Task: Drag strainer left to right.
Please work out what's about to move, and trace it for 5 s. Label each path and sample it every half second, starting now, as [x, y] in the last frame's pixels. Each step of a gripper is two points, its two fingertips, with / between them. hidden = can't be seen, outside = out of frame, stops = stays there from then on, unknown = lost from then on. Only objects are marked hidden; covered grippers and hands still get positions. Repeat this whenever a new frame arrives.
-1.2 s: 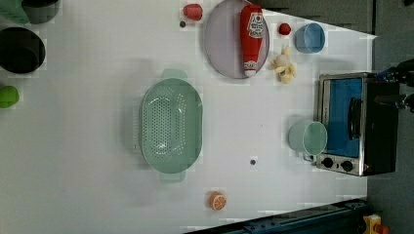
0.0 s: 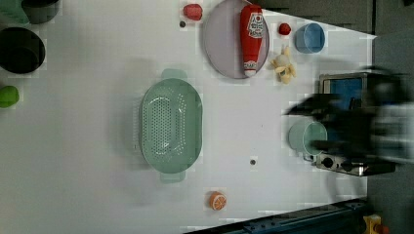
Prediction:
green oval strainer: [171, 126] [171, 126] [171, 126] [172, 126] [177, 127] [195, 125] [214, 123] [233, 121] [249, 121] [264, 120] [276, 120]
black robot gripper: [285, 114]/[309, 144] [223, 115]/[240, 148] [175, 114]/[185, 149] [170, 117]/[177, 149] [180, 112]/[184, 142] [197, 111]/[201, 140] [216, 110]/[219, 139] [234, 109]/[236, 137] [249, 109]/[251, 136] [263, 109]/[266, 135] [276, 109]/[279, 134]

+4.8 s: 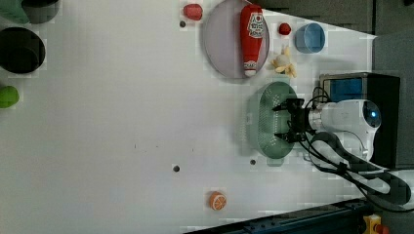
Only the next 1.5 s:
black robot gripper: [272, 109]/[274, 134] [283, 108]/[287, 133] [330, 95]/[339, 124] [388, 92]/[401, 127]

